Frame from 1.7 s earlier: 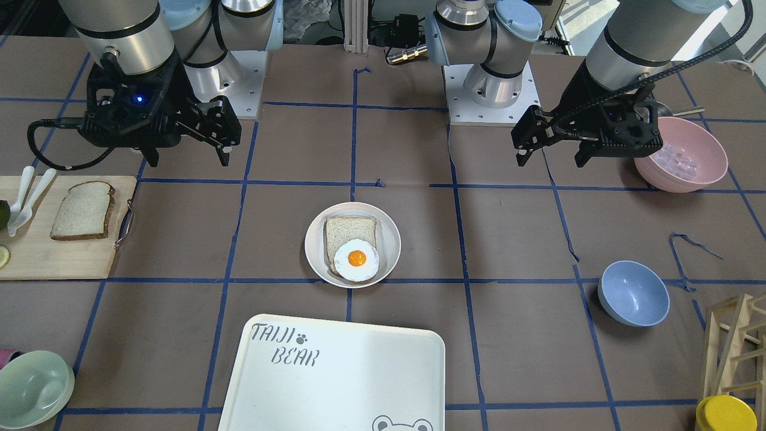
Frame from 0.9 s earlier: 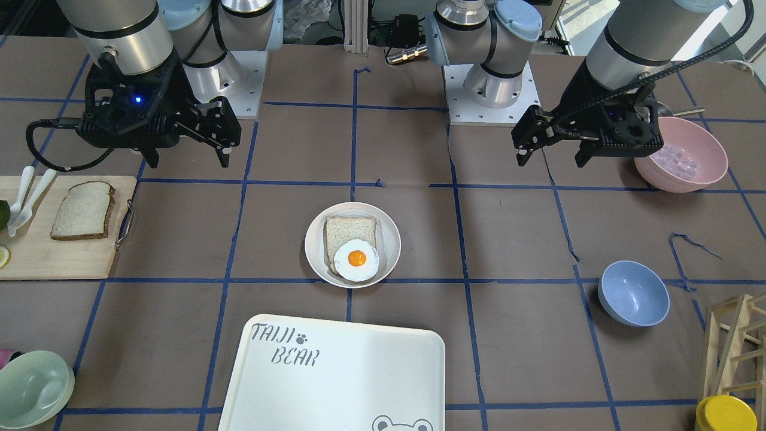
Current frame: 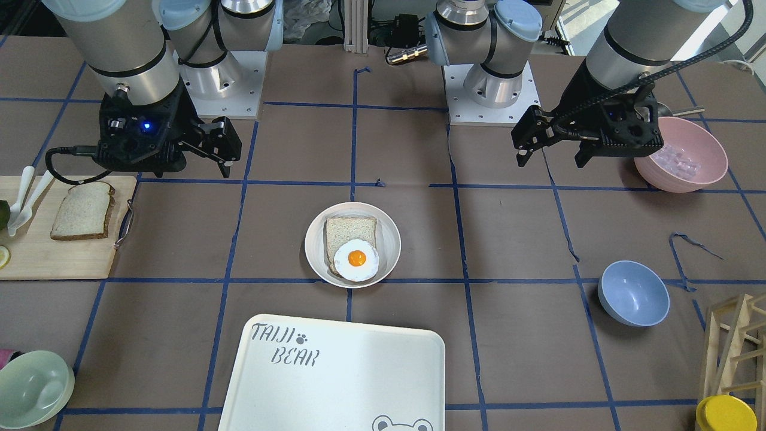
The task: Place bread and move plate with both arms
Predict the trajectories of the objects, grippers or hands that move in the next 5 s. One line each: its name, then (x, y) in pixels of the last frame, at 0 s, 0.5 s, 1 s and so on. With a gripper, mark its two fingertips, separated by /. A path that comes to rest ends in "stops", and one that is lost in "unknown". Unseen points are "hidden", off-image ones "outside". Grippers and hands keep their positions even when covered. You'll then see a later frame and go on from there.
robot's right gripper: (226, 174)/(165, 173) (199, 193)/(142, 189) (151, 215)/(99, 209) (129, 211)/(89, 208) (121, 210)/(97, 209) (115, 211)/(96, 210) (114, 210)/(96, 209) (109, 210)/(102, 209) (103, 208)/(102, 208) (97, 204)/(97, 204) (90, 199)/(89, 199)

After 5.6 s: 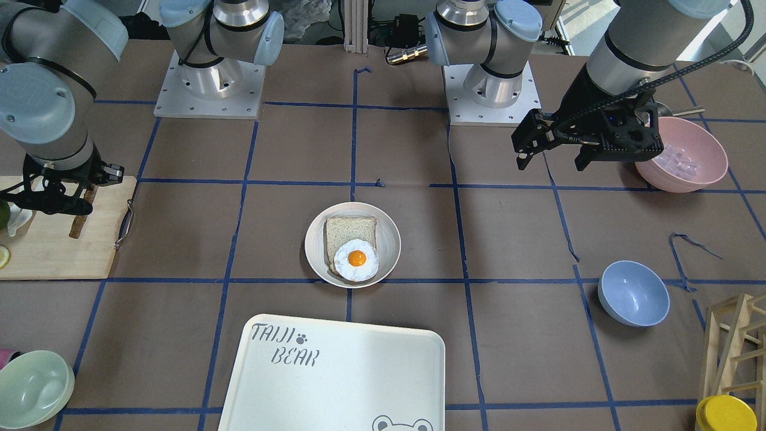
plain bread slice with brown crust: (81, 213) (156, 208) (235, 214) (316, 227) (336, 234) (345, 240) (354, 245) stops
robot's left gripper: (574, 167)/(521, 165) (574, 167)/(521, 166) (574, 166)/(521, 165) (573, 166)/(520, 165) (573, 166)/(520, 165) (572, 167)/(519, 166) (570, 169)/(518, 167) (568, 183)/(517, 181) (552, 207)/(504, 207) (502, 248)/(460, 244) (455, 261)/(414, 252)
robot's right gripper: (90, 186)/(90, 186) (145, 171)/(144, 171) (282, 180)/(281, 180) (339, 198)/(338, 198) (346, 206)/(346, 206) (353, 210)/(351, 209) (362, 220)/(333, 216) (287, 218)/(231, 221) (265, 164)/(203, 168) (253, 161)/(190, 165) (208, 167)/(144, 170)

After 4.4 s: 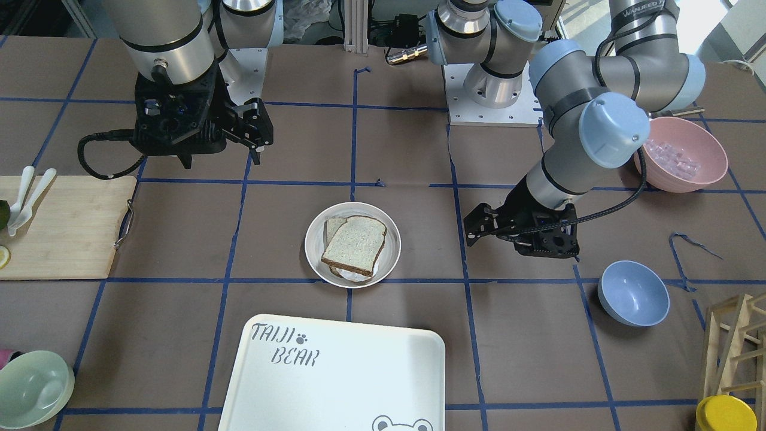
plain bread slice with brown crust: (354, 245) (354, 245) (354, 245) (354, 245) (355, 247) (356, 250) (357, 258) (358, 276) (351, 323) (343, 369) (341, 384)
round white plate: (352, 244) (352, 244) (352, 244) (352, 244) (353, 246) (354, 250) (356, 257) (358, 274) (354, 321) (347, 366) (344, 379)
pale bread slice with egg topping: (351, 243) (351, 243) (351, 243) (351, 243) (352, 245) (353, 249) (355, 256) (356, 273) (351, 318) (344, 363) (341, 376)
fried egg: (356, 260) (356, 260) (356, 260) (356, 260) (357, 262) (359, 266) (361, 273) (366, 291) (362, 341) (356, 388) (354, 401)
robot's left gripper: (511, 245)/(468, 241) (459, 261)/(418, 252) (428, 260)/(399, 254) (412, 252)/(389, 248) (407, 249)/(392, 246) (401, 250)/(400, 250) (405, 250)/(403, 250) (413, 259)/(411, 259) (412, 315)/(410, 315) (403, 373)/(401, 373) (401, 386)/(397, 386)
robot's right gripper: (255, 162)/(193, 165) (216, 166)/(152, 169) (191, 166)/(126, 168) (202, 159)/(138, 162) (214, 160)/(151, 163) (212, 160)/(149, 164) (208, 168)/(143, 171) stops

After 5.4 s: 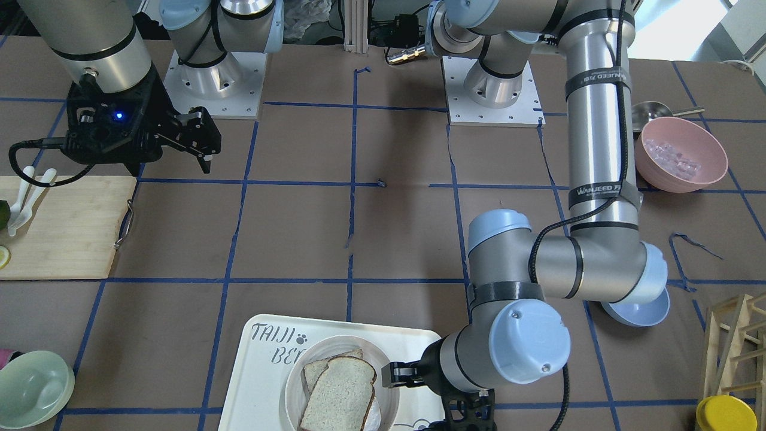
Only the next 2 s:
robot's left gripper: (424, 378)/(392, 379) (507, 327)/(452, 329) (549, 246)/(492, 249) (540, 194)/(486, 197) (540, 178)/(488, 180)

